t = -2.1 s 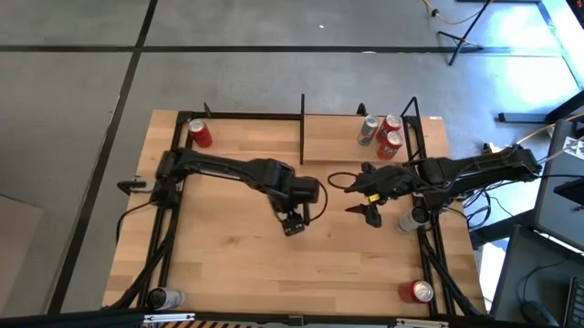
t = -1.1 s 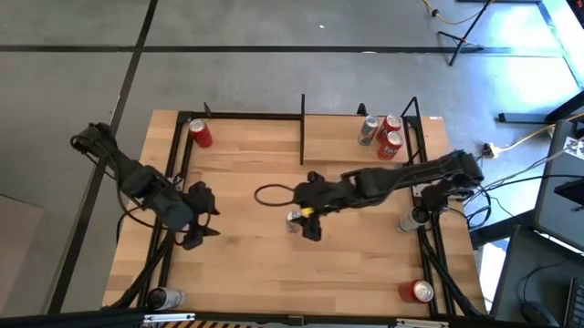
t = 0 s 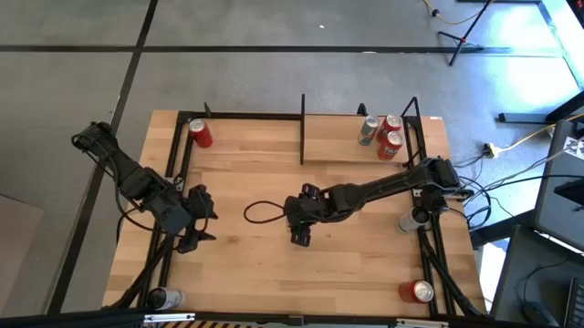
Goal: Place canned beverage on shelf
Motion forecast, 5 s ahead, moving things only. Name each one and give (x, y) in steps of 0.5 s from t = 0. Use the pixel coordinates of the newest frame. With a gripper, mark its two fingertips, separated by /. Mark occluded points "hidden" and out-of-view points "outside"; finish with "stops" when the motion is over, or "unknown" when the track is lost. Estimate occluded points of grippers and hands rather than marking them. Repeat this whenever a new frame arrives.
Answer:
slim silver can: hidden (294, 218) (330, 176) (364, 138) (366, 139) (367, 141) stops
robot's left gripper: (218, 220)/(216, 238) (218, 219)/(216, 237) (224, 221)/(222, 239) (238, 202)/(240, 219) (245, 187)/(249, 202) (246, 179)/(252, 193) (248, 179)/(254, 193) (248, 179)/(254, 193) (257, 177)/(262, 192) (249, 231)/(249, 249) (203, 278)/(199, 300)
robot's right gripper: (289, 225)/(293, 209) (290, 220)/(294, 208) (327, 176)/(331, 163) (363, 139)/(365, 127) (372, 145)/(374, 134) (368, 147)/(371, 137) (367, 147)/(370, 136) (367, 148)/(371, 131) (356, 147)/(357, 132) (341, 190)/(339, 172) (317, 222)/(317, 203)

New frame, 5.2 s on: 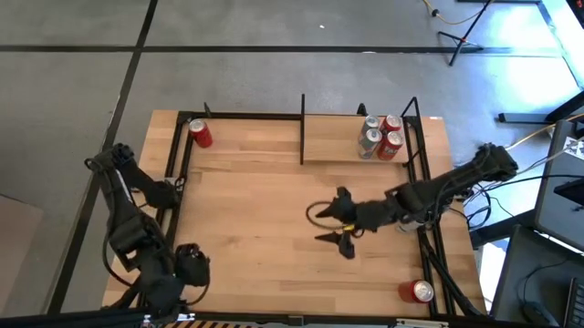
white can with black top: hidden hidden hidden (166, 299) (166, 299) (167, 298) (204, 275) (264, 242) (308, 235) (310, 240) (310, 240)
robot's left gripper: (197, 287)/(190, 311) (201, 279)/(195, 308) (171, 283)/(167, 314) (166, 277)/(160, 307) (160, 285)/(153, 315) (162, 285)/(157, 309) (196, 277)/(193, 293) (260, 229)/(259, 243) (304, 219)/(302, 233) (305, 229)/(302, 245) (298, 231)/(295, 251)
robot's right gripper: (315, 237)/(316, 218) (317, 247)/(320, 229) (319, 243)/(322, 226) (320, 242)/(323, 225) (321, 242)/(324, 225) (321, 242)/(324, 224) (325, 251)/(327, 233) (351, 240)/(351, 221) (366, 231)/(366, 212) (367, 232)/(367, 213) (363, 234)/(362, 215)

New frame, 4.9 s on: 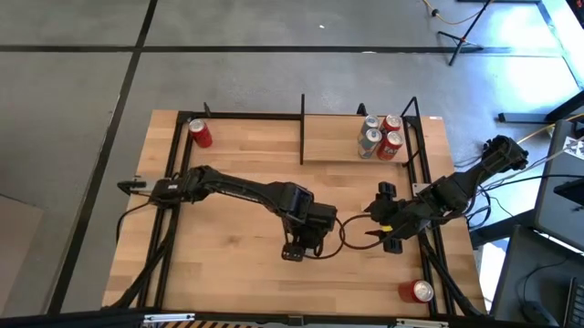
white can with black top: (310, 240) (310, 240) hidden hidden hidden hidden hidden hidden hidden hidden (326, 189)
robot's left gripper: (302, 232)/(299, 251) (272, 238)/(269, 261) (224, 261)/(225, 284) (217, 267)/(218, 290) (217, 266)/(217, 290) (218, 266)/(218, 290) (219, 265)/(219, 289) (218, 266)/(219, 289) (218, 265)/(219, 289) (213, 260)/(213, 283) (227, 220)/(233, 240)
robot's right gripper: (365, 232)/(364, 213) (334, 250)/(333, 230) (305, 250)/(308, 231) (305, 245)/(309, 227) (300, 247)/(304, 228) (302, 244)/(306, 220) (306, 249)/(306, 228) (307, 246)/(303, 226) (312, 249)/(306, 230) (309, 240)/(308, 225) (330, 174)/(335, 161)

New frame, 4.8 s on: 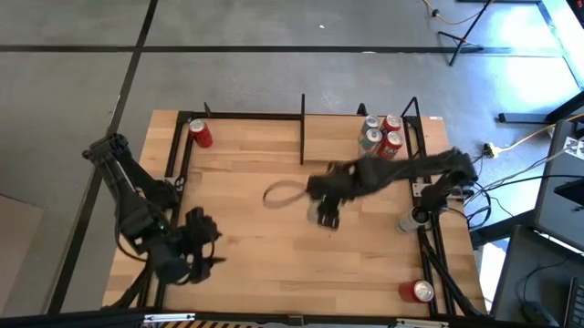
white can with black top: (318, 211) (339, 155) (351, 124) (351, 130) stops
robot's left gripper: (222, 237)/(225, 259) (231, 204)/(241, 221) (237, 188)/(249, 203) (239, 181)/(251, 196) (239, 182)/(251, 197) (239, 182)/(251, 198) (239, 188)/(248, 205) (227, 206)/(232, 227) (217, 216)/(221, 236) (220, 211)/(226, 231) (221, 211)/(227, 231)
robot's right gripper: (317, 208)/(321, 194) (342, 135)/(349, 123) (350, 123)/(357, 114) (349, 127)/(356, 117) (348, 126)/(356, 118) (348, 128)/(359, 115) (353, 142)/(364, 127) (368, 186)/(382, 172) (394, 210)/(409, 199) (406, 210)/(421, 201) (412, 218)/(427, 208)

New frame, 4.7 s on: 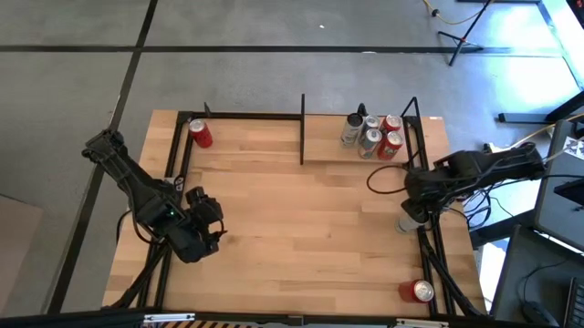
white can with black top: (412, 220) (412, 220) (412, 220) hidden (384, 220) (363, 198) (350, 156) (353, 142) stops
robot's right gripper: (409, 214)/(424, 204) (411, 219)/(427, 210) (409, 225)/(426, 214) (404, 224)/(421, 214) (398, 228)/(410, 222) (366, 201)/(376, 193) (352, 152)/(365, 146) (352, 144)/(364, 139) (350, 143)/(362, 138) (349, 142)/(364, 135) (348, 138)/(364, 130)

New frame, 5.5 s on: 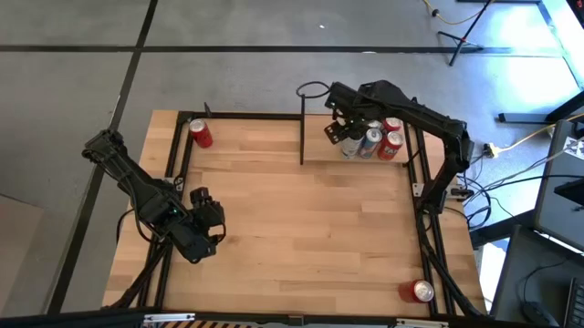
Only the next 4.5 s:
red soda can: (201, 133) (201, 133) (201, 133) (201, 133) (201, 133) (201, 133) (201, 133) (202, 134) (214, 140) (239, 155)
robot's left gripper: (222, 213)/(225, 234) (236, 194)/(243, 213) (217, 146)/(232, 157) (201, 122)/(220, 130) (192, 113)/(213, 121) (187, 117)/(209, 122) (189, 124)/(209, 129) (192, 133)/(211, 139) (200, 139)/(212, 144) (233, 158)/(245, 165)
robot's right gripper: (339, 132)/(354, 123) (341, 148)/(351, 131) (335, 177)/(339, 160) (331, 181)/(335, 166) (330, 171)/(334, 155) (333, 174)/(336, 158) (333, 174)/(337, 158) (333, 173)/(337, 157) (333, 173)/(337, 157) (343, 174)/(346, 158)

